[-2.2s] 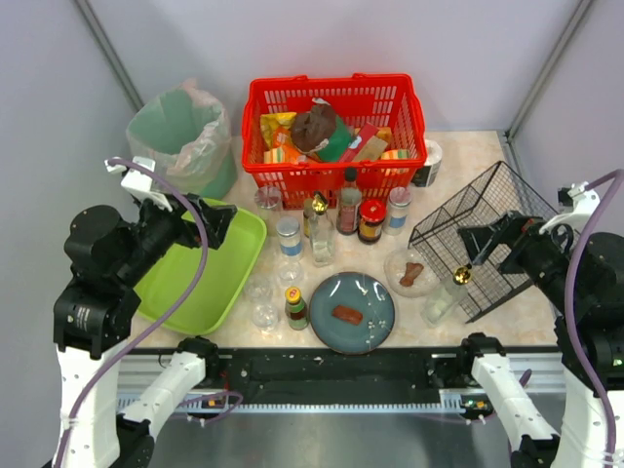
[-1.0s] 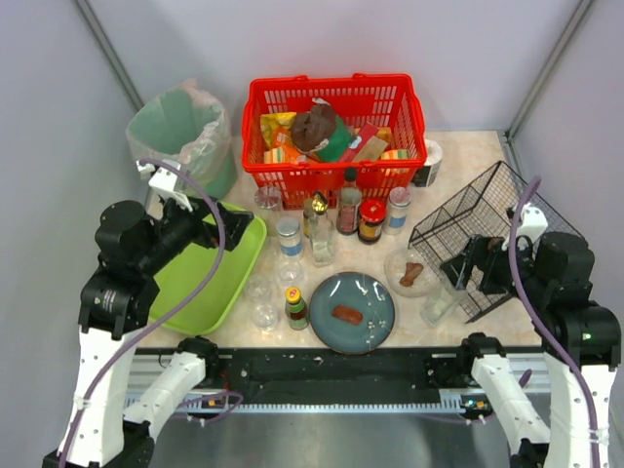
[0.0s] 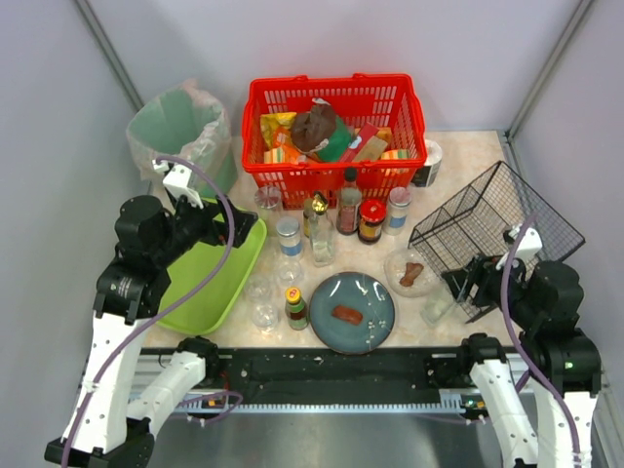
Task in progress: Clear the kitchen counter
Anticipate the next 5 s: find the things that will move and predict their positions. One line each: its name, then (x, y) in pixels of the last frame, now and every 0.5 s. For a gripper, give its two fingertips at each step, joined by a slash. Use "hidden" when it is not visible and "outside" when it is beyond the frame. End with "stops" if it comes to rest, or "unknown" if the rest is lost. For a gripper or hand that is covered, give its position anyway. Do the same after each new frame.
clear glass bottle with gold spout: (446, 297) (447, 297) (459, 266) (467, 209) (505, 157) (523, 162) (506, 174) (494, 188) (487, 195) stops
robot's right gripper: (444, 270)/(465, 268) (452, 263)/(464, 263) (467, 236)/(479, 236) (480, 155)/(493, 157) (525, 104)/(541, 108) (532, 110)/(548, 113) (517, 123)/(530, 125) (503, 153)/(514, 155) (499, 160)/(510, 162) (496, 153)/(520, 157) (510, 130)/(547, 138)

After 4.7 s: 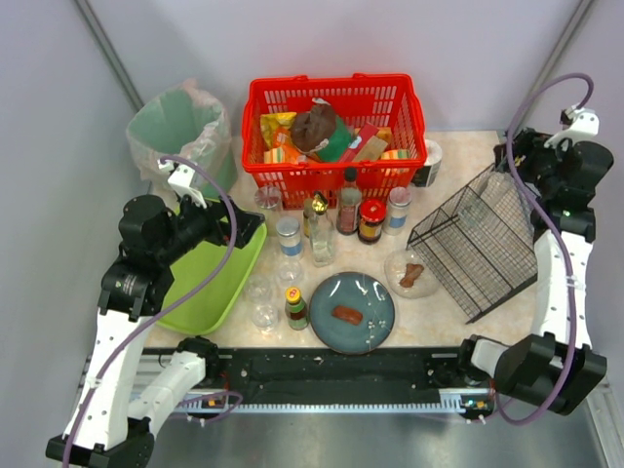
clear glass bottle with gold spout: (322, 236) (322, 236) (322, 236) (322, 236) (322, 236) (322, 236) (325, 237) (342, 227) (416, 195) (504, 192) (520, 195)
robot's left gripper: (232, 207)/(262, 215) (232, 207)/(262, 215) (232, 208)/(263, 216) (234, 210)/(264, 217) (230, 211)/(262, 216) (229, 211)/(261, 216) (229, 212)/(261, 217) (230, 212)/(261, 219) (237, 213)/(267, 219) (243, 213)/(271, 220) (242, 214)/(271, 220)
robot's right gripper: (498, 147)/(527, 152) (503, 126)/(539, 134) (370, 204)/(396, 186) (322, 227)/(346, 204) (309, 211)/(329, 197) (308, 209)/(323, 199) (312, 210)/(320, 205) (325, 202)/(334, 196) (422, 153)/(435, 151) (523, 134)/(540, 136) (565, 139)/(581, 143)

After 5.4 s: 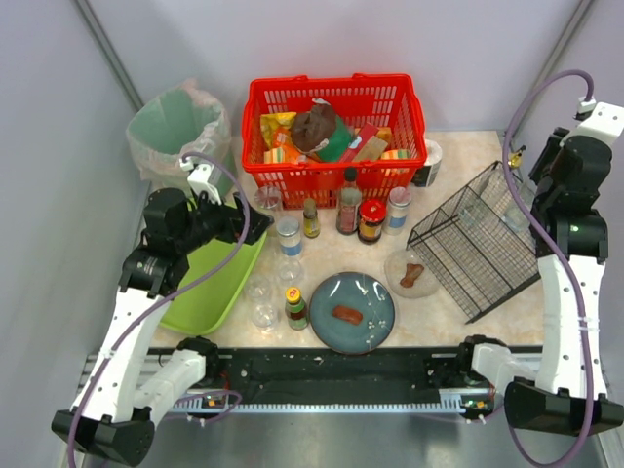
clear glass bottle with gold spout: (528, 198) (515, 208) (506, 221) (504, 227) stops
robot's left gripper: (243, 212)/(272, 218) (244, 215)/(272, 220) (245, 218)/(273, 224) (245, 219)/(273, 224) (241, 218)/(270, 221) (231, 216)/(262, 218) (224, 216)/(257, 217) stops
robot's right gripper: (553, 154)/(566, 159) (538, 161)/(551, 165) (526, 183)/(537, 187) (521, 190)/(533, 195) (522, 165)/(559, 181) (500, 171)/(537, 183) (392, 227)/(413, 217) (314, 297)/(329, 274) (287, 304)/(301, 276) (282, 302)/(291, 287) (285, 297)/(292, 287)

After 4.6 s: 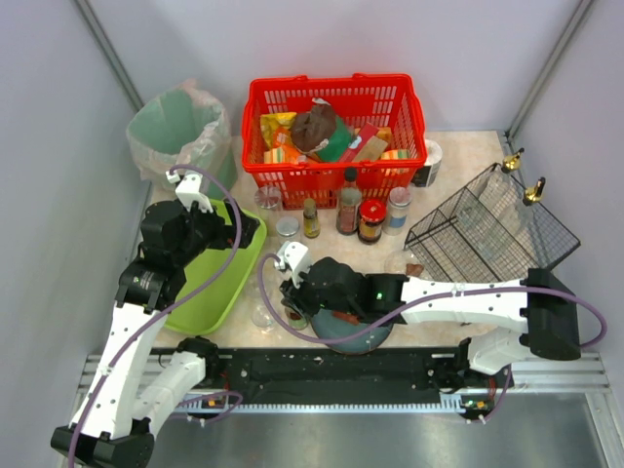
green-label sauce bottle with yellow cap: (296, 309) (297, 305) (348, 259) (418, 222) (484, 203) (484, 211) (480, 213) (474, 211) (465, 215) (460, 220) (460, 221)
robot's right gripper: (283, 299)/(290, 289) (290, 296)/(297, 286) (339, 233)/(350, 224) (409, 194)/(423, 191) (491, 162)/(507, 164) (498, 169)/(514, 173) (487, 175)/(501, 179) (484, 179)/(498, 183) (474, 186)/(486, 191) (466, 192)/(478, 196) (464, 170)/(489, 179)

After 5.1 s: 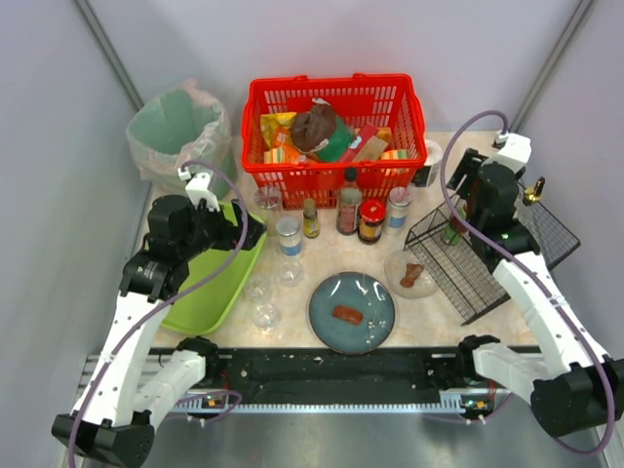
tall red-label sauce bottle with black cap: (348, 205) (348, 205) (348, 205) (347, 205) (345, 205) (344, 206) (352, 207) (368, 207) (426, 206) (478, 200) (513, 205)
robot's left gripper: (233, 224)/(264, 226) (234, 225)/(265, 234) (271, 203)/(296, 216) (260, 183)/(290, 201) stops
robot's right gripper: (462, 167)/(489, 175) (419, 167)/(446, 167) (351, 212)/(378, 201) (332, 192)/(359, 182) (331, 176)/(350, 170) (336, 179)/(346, 177) (338, 183)/(348, 179) (355, 168)/(367, 165) (427, 170)/(441, 169) (489, 153)/(505, 155) (539, 159)/(554, 164)

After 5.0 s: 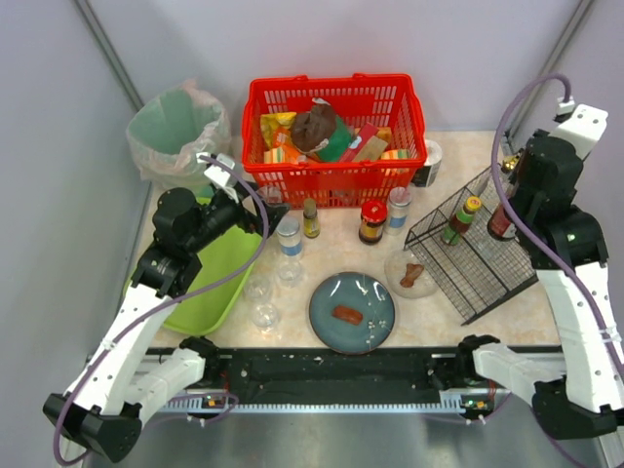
tall red-label sauce bottle with black cap: (513, 205) (524, 211) (540, 223) (542, 228) hidden hidden hidden hidden (525, 257) hidden hidden
robot's right gripper: (538, 158)/(553, 164) (554, 165)/(569, 171) (572, 175)/(588, 183) (577, 185)/(591, 192) (570, 200)/(584, 208) (564, 222)/(575, 231) (561, 228)/(571, 238) (553, 231)/(566, 246) (552, 215)/(578, 241) (534, 201)/(562, 223) (457, 200)/(483, 203)

